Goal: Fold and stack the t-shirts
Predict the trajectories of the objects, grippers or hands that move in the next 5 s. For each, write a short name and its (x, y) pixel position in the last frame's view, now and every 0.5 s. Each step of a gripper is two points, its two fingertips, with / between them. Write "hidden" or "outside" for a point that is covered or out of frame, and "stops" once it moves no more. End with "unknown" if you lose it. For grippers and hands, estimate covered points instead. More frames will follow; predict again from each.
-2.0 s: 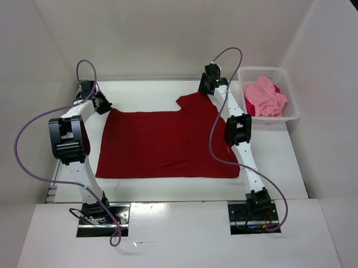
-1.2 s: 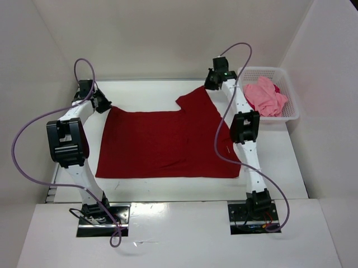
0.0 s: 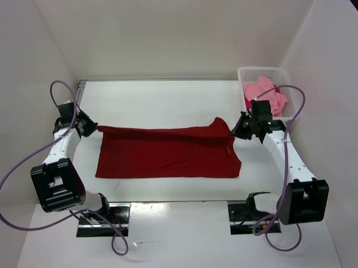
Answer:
robot's left gripper: (98, 126)/(98, 126) (97, 136)/(97, 136) (97, 130)/(97, 130) (125, 135)/(125, 135) (126, 136)/(127, 135) (126, 136)/(127, 135) (127, 135)/(127, 134) (135, 133)/(136, 133) (131, 137)/(132, 136) (117, 134)/(118, 133) (119, 121)/(120, 120)
robot's right gripper: (230, 133)/(230, 133) (235, 149)/(235, 149) (215, 148)/(215, 148) (194, 136)/(201, 137) (193, 144)/(200, 144) (194, 150)/(194, 150) (188, 163)/(195, 164) (210, 134)/(216, 136) (221, 133)/(221, 133) (230, 140)/(230, 140) (228, 130)/(230, 131)

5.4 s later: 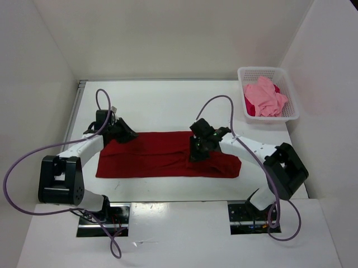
dark red t-shirt: (169, 155) (169, 155) (169, 155) (169, 155) (169, 155) (169, 155) (169, 155) (164, 148) (158, 139) (152, 131) (150, 130)
robot's left gripper: (137, 136)/(138, 135) (136, 136)/(137, 135) (136, 136)/(137, 135) (136, 136)/(137, 135) (136, 137)/(137, 136) (136, 137)/(137, 136) (150, 134)/(152, 133) (155, 143)/(157, 143) (161, 137)/(163, 137) (151, 131)/(152, 130) (139, 132)/(140, 131)
robot's right gripper: (190, 160)/(193, 160) (190, 163)/(192, 163) (188, 163)/(191, 163) (192, 160)/(194, 160) (191, 162)/(191, 162) (187, 166)/(188, 166) (195, 148)/(195, 148) (199, 139)/(199, 139) (174, 95)/(174, 95) (177, 124)/(177, 124) (142, 167)/(150, 169)

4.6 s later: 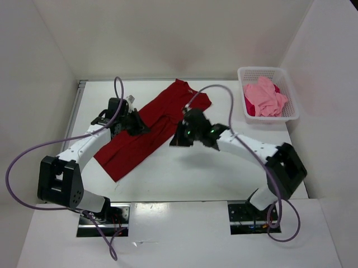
dark red t-shirt: (151, 130) (150, 130) (150, 131) (168, 139) (173, 141) (170, 137) stops
robot's left gripper: (150, 130)/(150, 130) (135, 134)/(140, 132) (134, 129)/(140, 125) (146, 120)/(153, 117) (158, 106)/(161, 105) (155, 95)/(155, 95) (133, 114)/(145, 106) (139, 156)/(141, 155) (135, 175)/(144, 169) (134, 187)/(141, 182) (141, 185)/(141, 185)
robot's right gripper: (170, 144)/(170, 144) (138, 164)/(147, 166) (143, 165)/(143, 165) (189, 166)/(191, 167) (192, 162)/(196, 163) (195, 151)/(200, 153) (198, 157)/(198, 157) (186, 177)/(191, 179) (185, 184)/(191, 186) (186, 187)/(186, 187) (191, 187)/(191, 187)

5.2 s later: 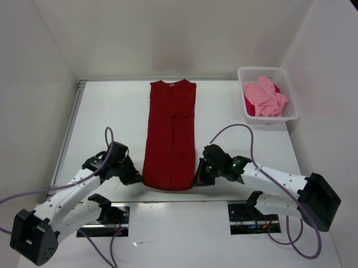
dark red t-shirt: (170, 137) (172, 120) (173, 115) (173, 115) (173, 116) (175, 129) (176, 132) (176, 132) (178, 133) (180, 133) (182, 126)
robot's left gripper: (143, 179)/(143, 179) (146, 139)/(146, 139) (149, 117)/(149, 117) (145, 108)/(149, 105) (160, 142)/(163, 140) (151, 161)/(156, 158) (144, 169)/(151, 164) (150, 166)/(153, 165) (150, 165)/(150, 165) (155, 127)/(155, 127) (161, 107)/(161, 107)
robot's right gripper: (191, 184)/(191, 184) (197, 135)/(197, 135) (196, 116)/(196, 116) (198, 116)/(201, 117) (192, 142)/(192, 142) (194, 161)/(194, 161) (200, 163)/(206, 166) (199, 166)/(200, 167) (200, 176)/(200, 176) (208, 135)/(208, 135) (207, 110)/(207, 110)

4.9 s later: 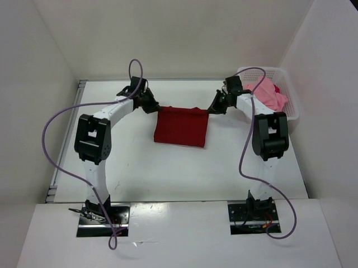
dark red t-shirt: (181, 127) (183, 121) (182, 122) (176, 130) (171, 136) (171, 136) (162, 128) (117, 102) (96, 98) (92, 98) (92, 98)
robot's left gripper: (161, 109)/(161, 109) (155, 99)/(160, 95) (173, 128)/(176, 126) (165, 146)/(169, 143) (149, 134)/(158, 127) (144, 145)/(154, 138) (155, 130)/(155, 130) (109, 93)/(109, 92) (95, 123)/(101, 109) (150, 127)/(161, 121) (171, 152)/(177, 150)
robot's right gripper: (207, 112)/(207, 112) (205, 104)/(209, 107) (195, 125)/(195, 125) (198, 144)/(198, 144) (187, 120)/(187, 120) (178, 121)/(179, 122) (191, 103)/(194, 104) (211, 124)/(214, 126) (211, 129)/(214, 131) (232, 88)/(232, 88) (267, 98)/(269, 100)

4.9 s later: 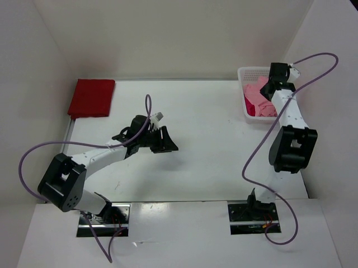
light pink t-shirt: (265, 98) (265, 98) (265, 97) (258, 75) (234, 79) (202, 128) (183, 166) (185, 166) stops
robot's left gripper: (172, 150)/(178, 148) (170, 153)/(178, 151) (170, 154)/(178, 152) (167, 144)/(175, 141) (140, 122)/(146, 115) (123, 121)/(129, 114) (145, 148)/(155, 145) (157, 173)/(159, 173) (149, 112)/(149, 112) (143, 155)/(156, 154) (151, 163)/(160, 163)
robot's right gripper: (266, 95)/(267, 95) (264, 96)/(269, 102) (266, 99)/(266, 99) (270, 74)/(270, 74) (246, 14)/(246, 14) (205, 76)/(205, 76) (210, 110)/(210, 110) (223, 111)/(223, 111) (224, 130)/(224, 130) (224, 137)/(224, 137) (223, 137)/(223, 137)

